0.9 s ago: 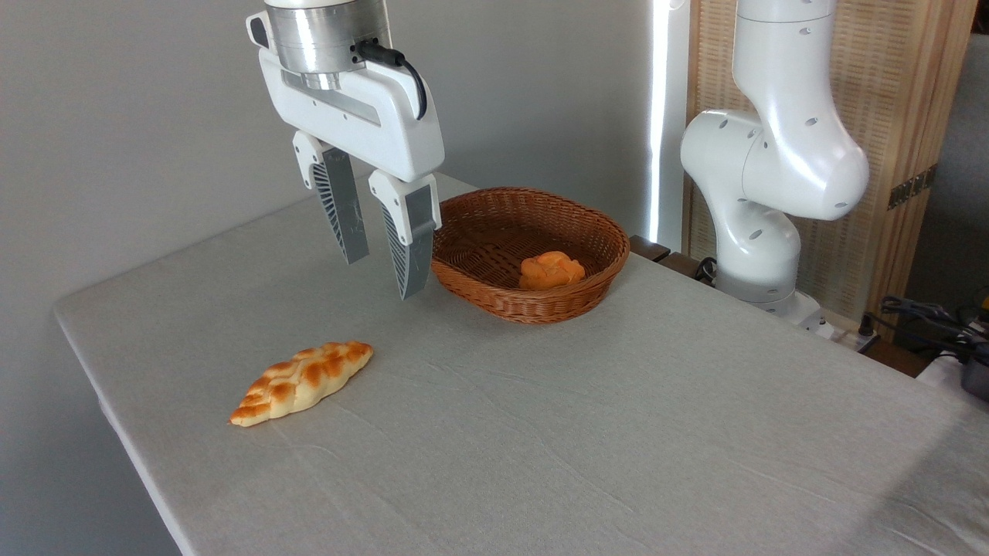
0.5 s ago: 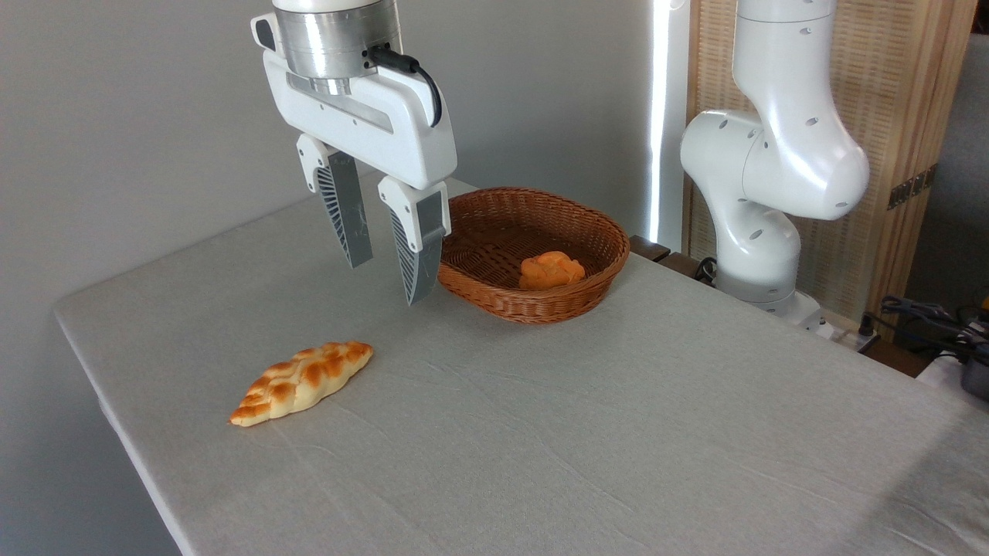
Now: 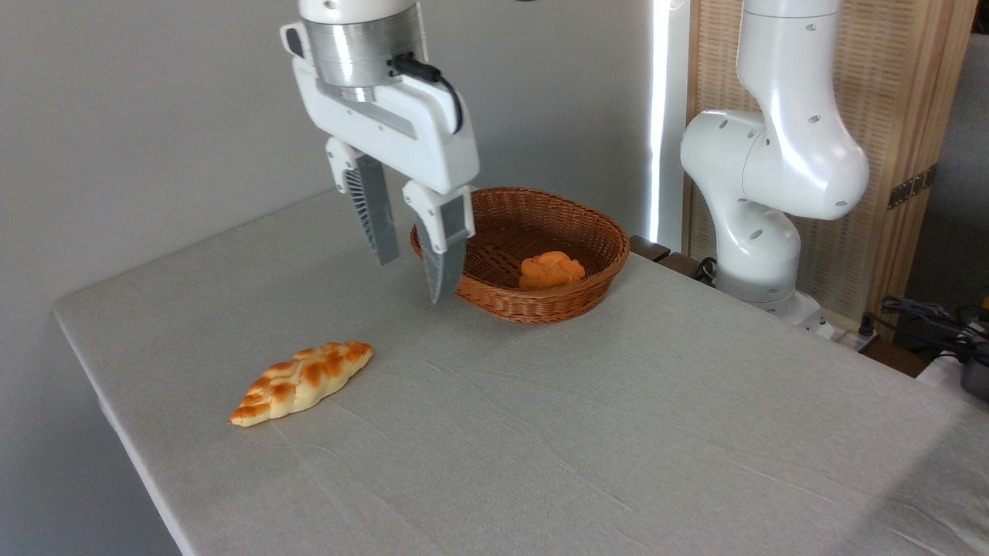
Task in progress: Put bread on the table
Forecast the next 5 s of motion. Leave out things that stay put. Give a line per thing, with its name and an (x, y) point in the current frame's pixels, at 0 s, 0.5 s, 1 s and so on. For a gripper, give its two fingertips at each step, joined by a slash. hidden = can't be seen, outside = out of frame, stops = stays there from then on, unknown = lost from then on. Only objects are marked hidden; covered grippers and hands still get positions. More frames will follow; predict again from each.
round orange muffin bread: (552, 275) (552, 275) (552, 275) (553, 277) (550, 280) (550, 280) (548, 270) (505, 215) (427, 280) (376, 383) (365, 409)
white gripper with gray fingers: (389, 261)/(442, 300) (464, 243)/(509, 281) (500, 231)/(539, 269) (517, 242)/(553, 282) (525, 255)/(556, 289) (535, 263)/(556, 289) (539, 258)/(550, 273) (498, 201)/(506, 210) (420, 261)/(429, 270) (389, 352)/(400, 364) (358, 317)/(388, 343)

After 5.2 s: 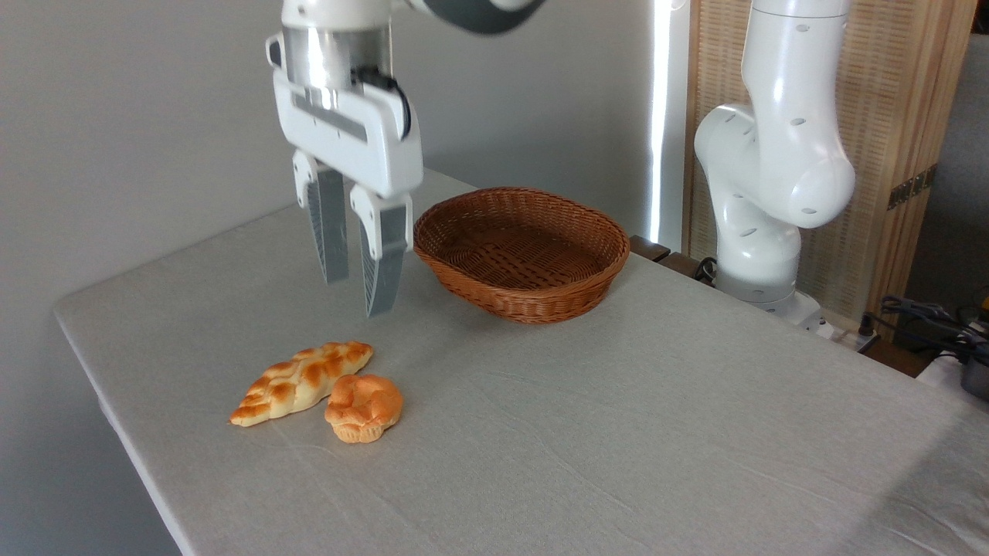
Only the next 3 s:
white gripper with gray fingers: (337, 281)/(379, 315) (328, 286)/(382, 316) (332, 283)/(392, 312) (337, 280)/(397, 309) (350, 283)/(409, 313) (364, 281)/(421, 313) (372, 279)/(424, 314)

